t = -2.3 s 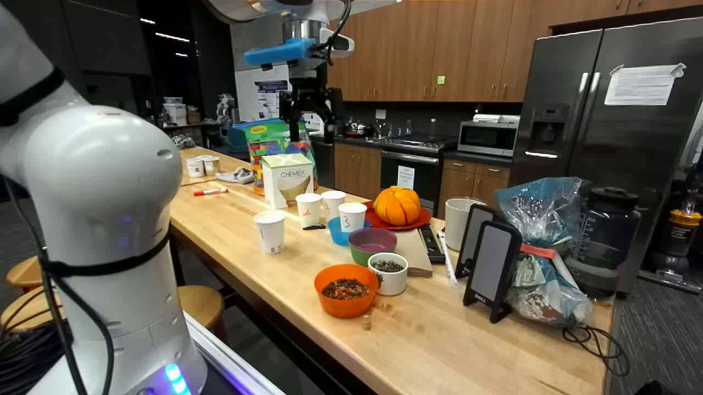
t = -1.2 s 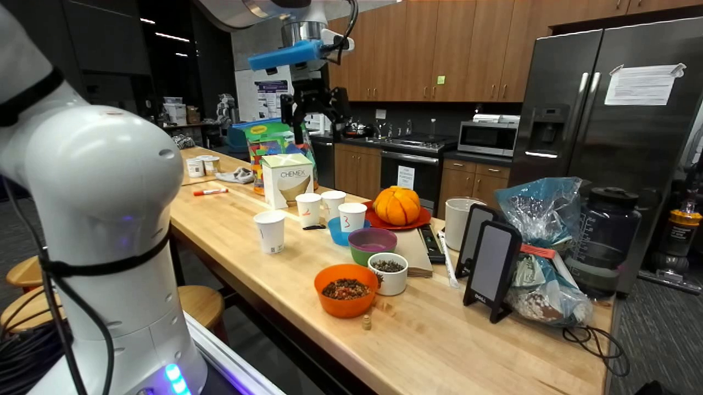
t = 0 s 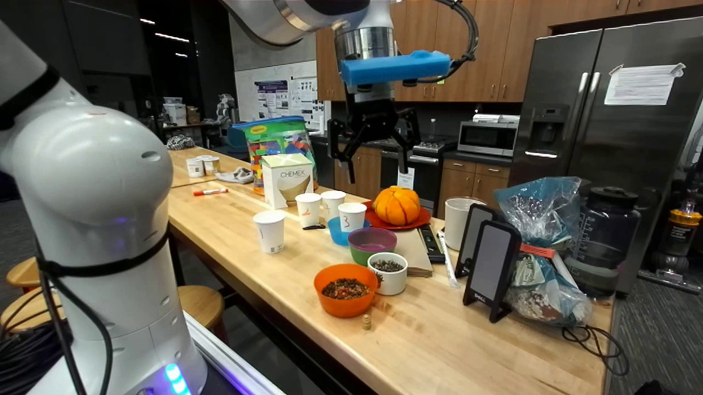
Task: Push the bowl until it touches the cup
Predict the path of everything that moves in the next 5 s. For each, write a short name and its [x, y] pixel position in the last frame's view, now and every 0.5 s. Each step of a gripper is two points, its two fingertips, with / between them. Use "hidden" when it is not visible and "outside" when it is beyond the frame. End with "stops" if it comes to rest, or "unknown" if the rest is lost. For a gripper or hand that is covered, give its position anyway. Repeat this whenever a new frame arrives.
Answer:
gripper: [402, 175]/[355, 184] [402, 175]/[355, 185] [404, 178]/[357, 188] [433, 191]/[382, 199] [458, 225]/[406, 235] [508, 240]/[459, 262] [519, 247]/[469, 269] [511, 248]/[463, 270] [488, 280]/[445, 306] [485, 294]/[447, 328] [476, 305]/[440, 343]

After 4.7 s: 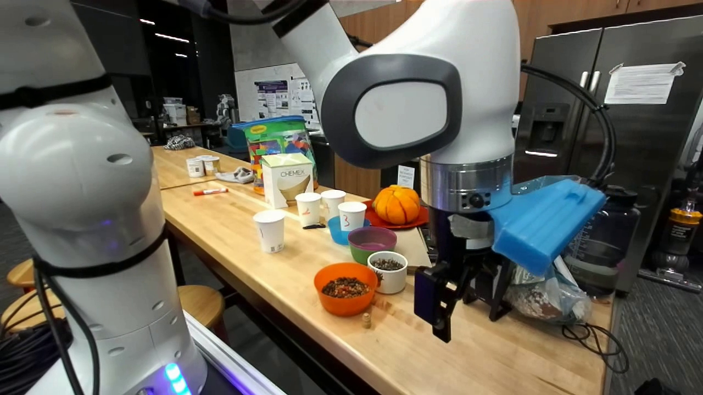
gripper: [482, 300]/[445, 337] [474, 301]/[441, 338] [457, 299]/[427, 332] [436, 303]/[405, 333] [434, 303]/[404, 333] [434, 303]/[404, 333] [433, 303]/[403, 333] [415, 287]/[384, 311] [405, 287]/[374, 310] stops

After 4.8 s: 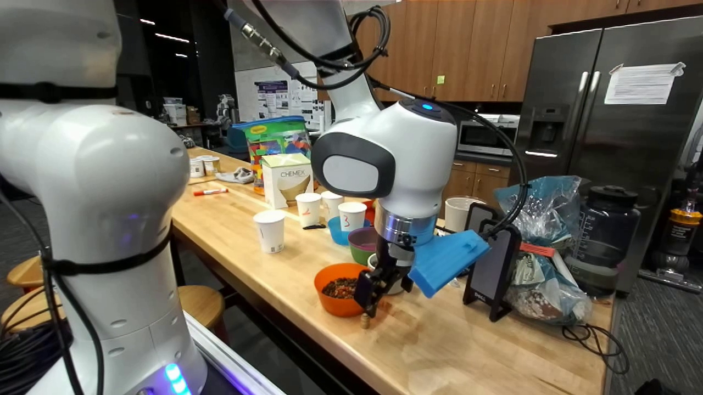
orange bowl: [346, 290] [346, 290] [346, 290] [346, 290] [346, 290] [346, 290] [345, 287] [341, 283] [335, 278] [329, 273] [327, 270]
small white bowl: [388, 273] [388, 273] [388, 273] [388, 273] [388, 273] [387, 273] [384, 270] [382, 266] [379, 261] [376, 255] [375, 253]
green and purple bowl: [372, 247] [372, 247] [372, 247] [372, 247] [372, 247] [372, 247] [372, 246] [371, 244] [370, 239] [368, 235] [368, 233]
gripper: [403, 291]/[370, 314] [405, 293]/[374, 316] [416, 295]/[386, 321] [411, 300]/[383, 326] [400, 304]/[371, 328] [391, 298]/[364, 320] [382, 292]/[355, 313] [376, 285]/[351, 306] [362, 278]/[339, 298] [353, 277]/[331, 297] [353, 277]/[331, 297]

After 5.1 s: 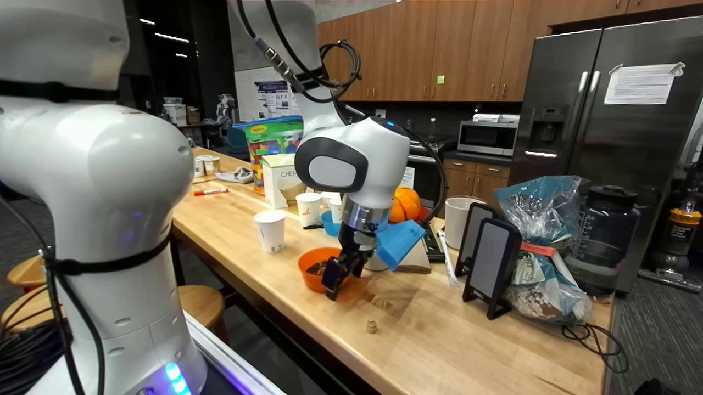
gripper: [353, 277]/[331, 297] [360, 271]/[339, 291] [370, 266]/[350, 286] [373, 269]/[354, 289] [371, 269]/[352, 289] [373, 271]/[355, 292] [363, 272]/[348, 297] [358, 259]/[342, 285] [354, 273]/[335, 302] [352, 273]/[333, 302] [349, 268]/[330, 295]

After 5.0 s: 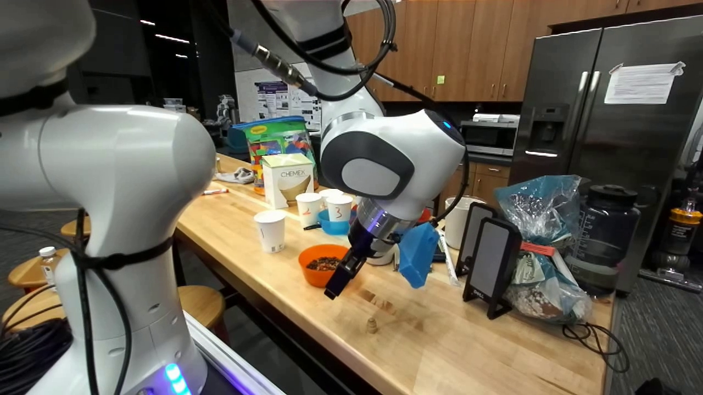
orange bowl: [326, 266] [323, 264] [317, 262] [308, 259] [299, 255] [286, 255] [283, 256] [283, 256] [283, 256] [282, 254] [280, 251]
gripper: [349, 268]/[330, 295] [345, 266]/[325, 292] [336, 266]/[316, 291] [328, 261]/[309, 286] [321, 259]/[302, 282] [318, 262]/[298, 285] [322, 253]/[303, 275] [320, 247]/[302, 268] [319, 245]/[301, 266] [314, 242]/[296, 262] [311, 238]/[294, 258]

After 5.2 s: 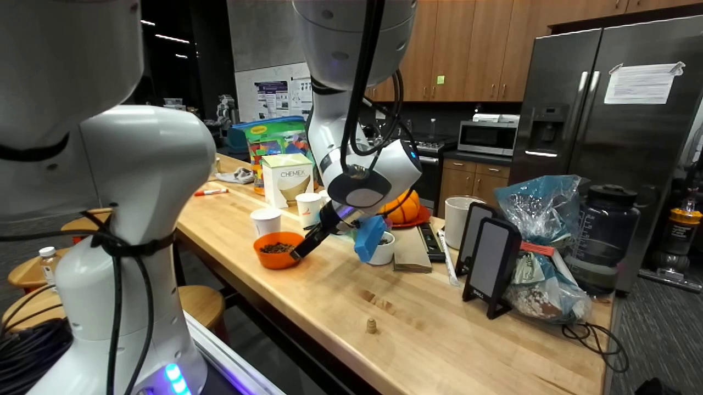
gripper: [310, 238]/[293, 256] [308, 238]/[291, 256] [309, 240]/[293, 258] [313, 241]/[297, 259] [319, 240]/[302, 258] [323, 244]/[305, 261] [325, 250]/[307, 266] [329, 250]/[310, 266] [339, 258]/[318, 273] [361, 264]/[338, 281] [384, 271]/[362, 292]

